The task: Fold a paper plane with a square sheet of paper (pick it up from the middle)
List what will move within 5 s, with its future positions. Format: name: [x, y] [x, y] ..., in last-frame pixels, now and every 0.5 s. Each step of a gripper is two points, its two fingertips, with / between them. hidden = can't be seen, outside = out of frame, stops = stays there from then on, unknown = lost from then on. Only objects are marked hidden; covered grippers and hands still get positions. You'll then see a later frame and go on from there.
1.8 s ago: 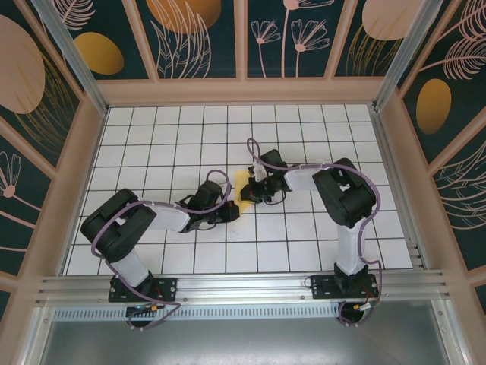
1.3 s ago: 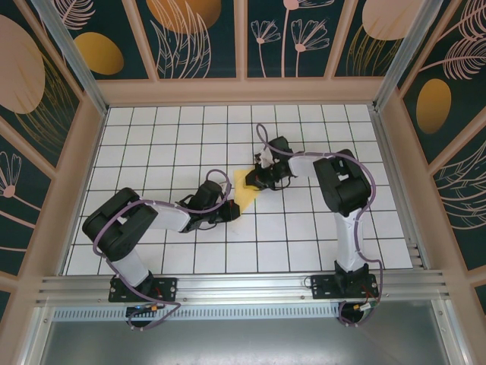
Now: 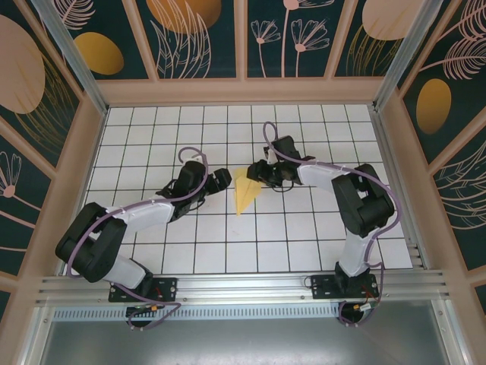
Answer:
yellow folded paper: [246, 187] [246, 187] [245, 186] [244, 182] [239, 167] [233, 163] [226, 158] [200, 154] [211, 178] [217, 178] [219, 180]
robot's left gripper: [211, 181]/[227, 175] [208, 182]/[226, 175] [208, 183]/[226, 175] [208, 189]/[226, 179] [219, 186]/[230, 177] [230, 178]/[232, 173] [231, 176]/[232, 176] [200, 164]/[201, 164] [209, 185]/[214, 185] [207, 175]/[223, 172] [170, 182]/[193, 170]
robot's right gripper: [248, 176]/[256, 179] [247, 178]/[253, 181] [242, 179]/[246, 181] [240, 184]/[241, 184] [237, 161]/[237, 161] [235, 162]/[235, 162] [237, 160]/[241, 165] [260, 156]/[275, 162] [272, 166]/[289, 173] [263, 175]/[275, 179] [210, 185]/[218, 186]

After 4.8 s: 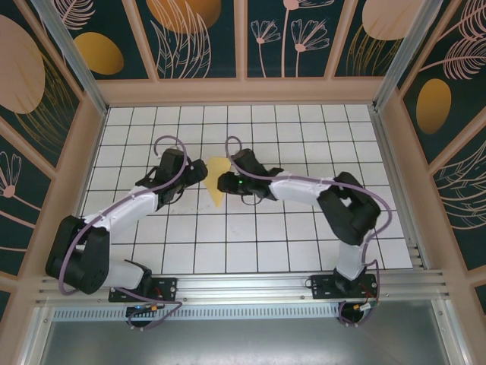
yellow folded paper: [217, 178] [223, 182] [229, 186] [234, 188] stops
robot's left gripper: [179, 177]/[201, 168] [168, 182]/[191, 170] [175, 181]/[196, 170] [192, 189]/[209, 178] [203, 193]/[216, 182] [220, 200]/[229, 190] [224, 197]/[234, 187] [222, 197]/[233, 186] [229, 194]/[233, 189] [232, 190]/[232, 190] [233, 189]/[233, 188]
robot's right gripper: [222, 184]/[230, 185] [210, 191]/[218, 191] [236, 202]/[243, 199] [239, 190]/[246, 191] [240, 192]/[246, 194] [244, 191]/[248, 194] [246, 191]/[250, 194] [246, 192]/[250, 194] [245, 191]/[250, 194] [248, 186]/[257, 185] [242, 200]/[251, 193]

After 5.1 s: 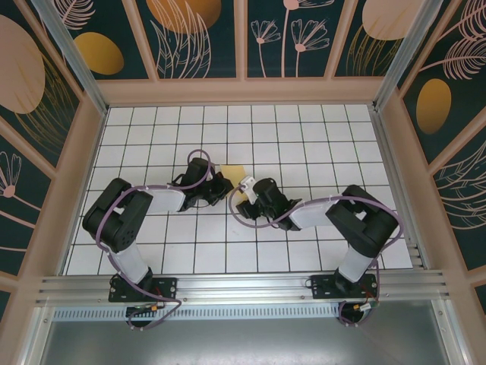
yellow folded paper: [236, 185] [237, 185] [239, 185] [241, 185] [243, 186] [244, 187] stops
robot's left gripper: [233, 188]/[233, 188] [233, 189]/[233, 188] [224, 184]/[230, 178] [212, 178]/[220, 170] [232, 189]/[236, 186] [239, 186]/[243, 183] [242, 186]/[246, 183] [241, 188]/[245, 185] stops
robot's right gripper: [240, 203]/[249, 195] [238, 196]/[245, 190] [242, 191]/[242, 191] [245, 192]/[245, 192] [246, 191]/[246, 191] [247, 197]/[248, 196] stops

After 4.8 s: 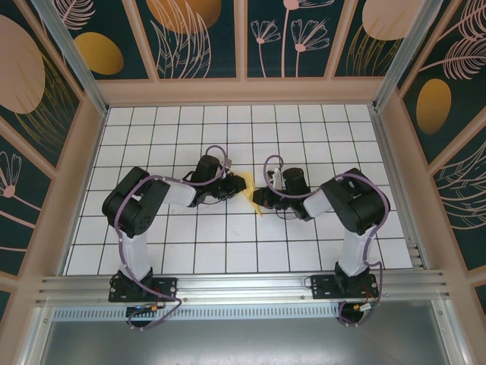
robot's left gripper: [244, 188]/[247, 186] [245, 189]/[248, 187] [245, 191]/[248, 190] [245, 192]/[248, 190] [245, 192]/[247, 190] [244, 189]/[248, 187] [248, 196]/[251, 195] [248, 195]/[251, 194] [248, 195]/[250, 194] [248, 193]/[252, 191] [252, 195]/[254, 194]
robot's right gripper: [251, 197]/[251, 198] [251, 197]/[252, 197] [251, 197]/[252, 197] [250, 197]/[252, 198] [253, 200]/[254, 200] [255, 201]/[255, 201] [255, 201]/[255, 202] [253, 201]/[255, 202] [255, 205]/[256, 206] stops

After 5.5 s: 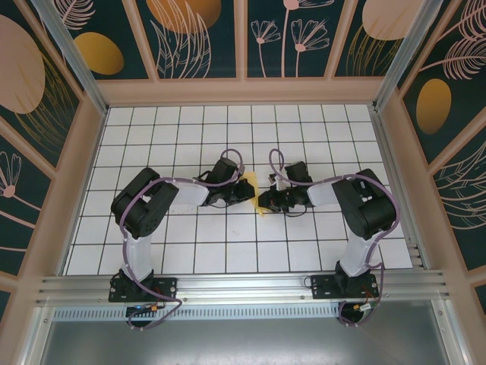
robot's left gripper: [252, 195]/[254, 194] [252, 195]/[254, 194] [252, 195]/[254, 194] [252, 195]/[254, 194] [252, 195]/[254, 194] [252, 195]/[254, 194] [252, 195]/[253, 194] [252, 195]/[254, 194] [252, 195]/[254, 194] [249, 187]/[253, 186] [247, 182]/[251, 182]
robot's right gripper: [256, 205]/[258, 206] [259, 209]/[259, 210] [260, 211]/[261, 211] [261, 205]/[263, 206] [255, 206]/[256, 206] [257, 209]/[258, 209] [259, 212]/[259, 213] [263, 216]/[264, 216] [256, 206]/[256, 206] stops

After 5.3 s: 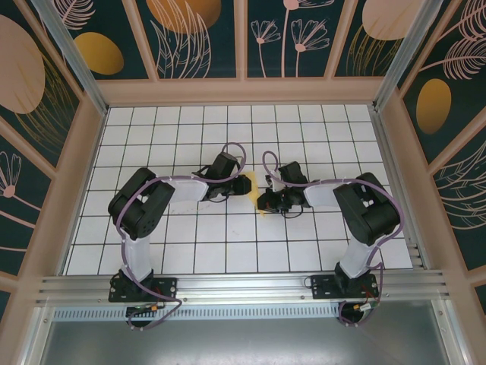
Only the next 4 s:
yellow folded paper: [250, 189] [250, 189] [250, 189] [250, 188] [250, 187] [250, 187] [250, 187] [251, 187] [266, 174]
robot's left gripper: [246, 186]/[249, 186] [244, 186]/[248, 186] [233, 174]/[237, 173] [224, 167]/[228, 166] [223, 171]/[228, 169] [237, 187]/[252, 182] [242, 191]/[251, 188] [243, 194]/[244, 194] [256, 179]/[257, 179]
robot's right gripper: [257, 207]/[258, 207] [257, 208]/[258, 208] [258, 208]/[258, 208] [257, 207]/[258, 207] [255, 191]/[260, 192] [271, 183]/[283, 187] [280, 179]/[295, 185] stops

